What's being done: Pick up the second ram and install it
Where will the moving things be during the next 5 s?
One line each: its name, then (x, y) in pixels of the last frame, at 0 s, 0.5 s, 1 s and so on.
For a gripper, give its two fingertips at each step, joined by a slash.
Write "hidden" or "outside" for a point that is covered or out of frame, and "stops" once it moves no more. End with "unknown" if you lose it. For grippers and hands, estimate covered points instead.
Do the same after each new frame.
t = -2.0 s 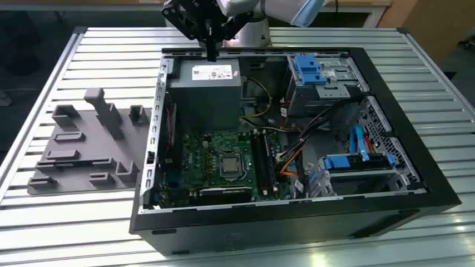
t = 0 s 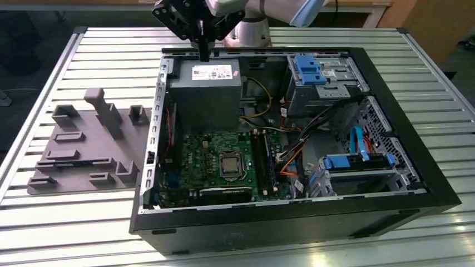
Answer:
gripper: (207, 61)/(206, 61) (201, 61)/(201, 61) (195, 62)/(194, 62) (188, 62)/(188, 62) (182, 62)/(181, 62) (177, 62)/(176, 62) (172, 63)/(171, 63) (167, 63)/(167, 63) (163, 63)/(163, 63) (159, 63)/(158, 63) (155, 64)/(154, 64)

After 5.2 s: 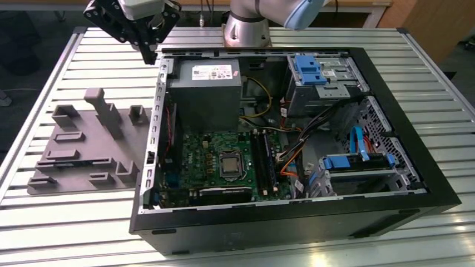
gripper: (153, 64)/(153, 64) (149, 64)/(149, 64) (145, 64)/(145, 64) (141, 65)/(140, 65) (137, 65)/(137, 65) (134, 65)/(133, 65) (131, 65)/(131, 65) (128, 66)/(127, 66) (123, 66)/(123, 66) (118, 66)/(118, 66) (112, 67)/(111, 67)

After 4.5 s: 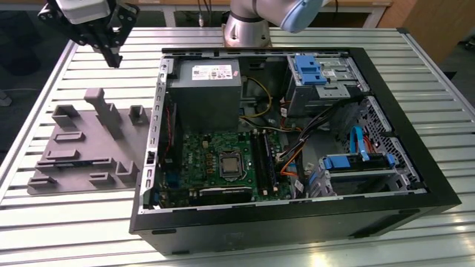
gripper: (118, 66)/(118, 66) (112, 67)/(111, 67) (104, 67)/(104, 67) (97, 67)/(97, 67) (88, 68)/(87, 68) (80, 69)/(80, 69) (73, 76)/(73, 76) (67, 82)/(66, 82) (57, 87)/(56, 87) (41, 89)/(40, 89) (26, 90)/(25, 90)

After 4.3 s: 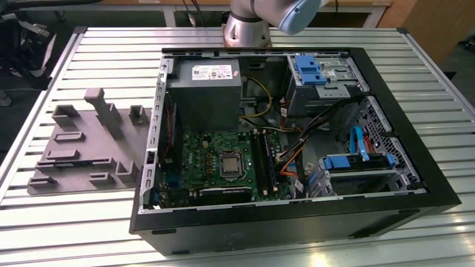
gripper: (47, 88)/(47, 88) (31, 90)/(31, 90) (24, 91)/(24, 91) stops

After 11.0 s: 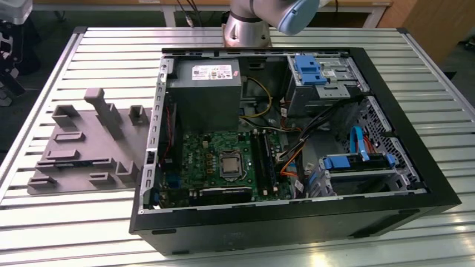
gripper: (19, 95)/(19, 95) (19, 95)/(19, 95) (19, 96)/(19, 96) (19, 97)/(19, 97) (20, 98)/(20, 98) (20, 101)/(20, 101) (23, 101)/(20, 105) (24, 102)/(21, 108) (29, 104)/(23, 114) (32, 107)/(27, 118) (36, 111)/(31, 121)

